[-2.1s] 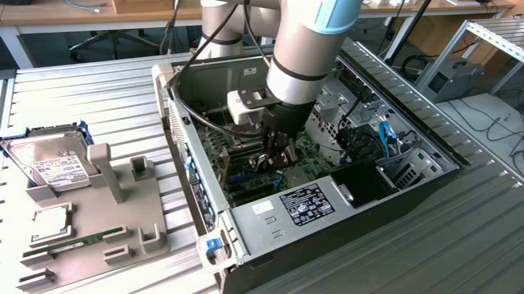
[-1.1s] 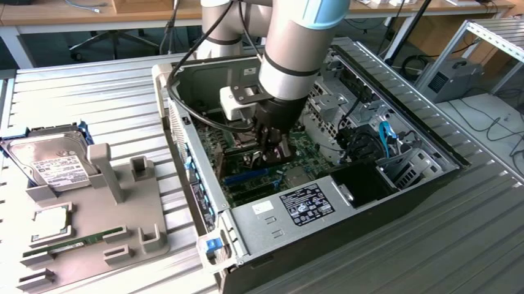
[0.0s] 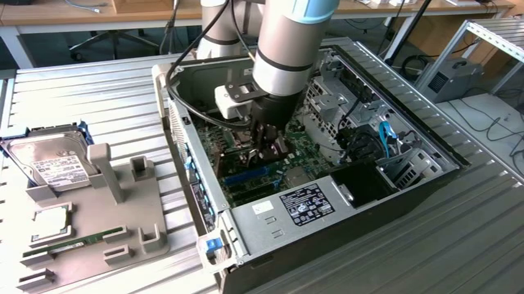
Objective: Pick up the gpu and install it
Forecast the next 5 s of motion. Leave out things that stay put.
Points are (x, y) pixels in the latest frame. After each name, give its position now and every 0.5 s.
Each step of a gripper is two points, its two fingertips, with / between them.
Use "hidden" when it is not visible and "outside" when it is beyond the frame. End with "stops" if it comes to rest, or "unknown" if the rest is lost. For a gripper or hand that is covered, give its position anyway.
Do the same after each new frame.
gripper: (256, 153)/(260, 159) (257, 156)/(260, 162) (251, 155)/(255, 162) (249, 156)/(253, 163) (248, 157)/(252, 163) (248, 157)/(252, 164) (248, 158)/(251, 164) (248, 159)/(251, 165) stops

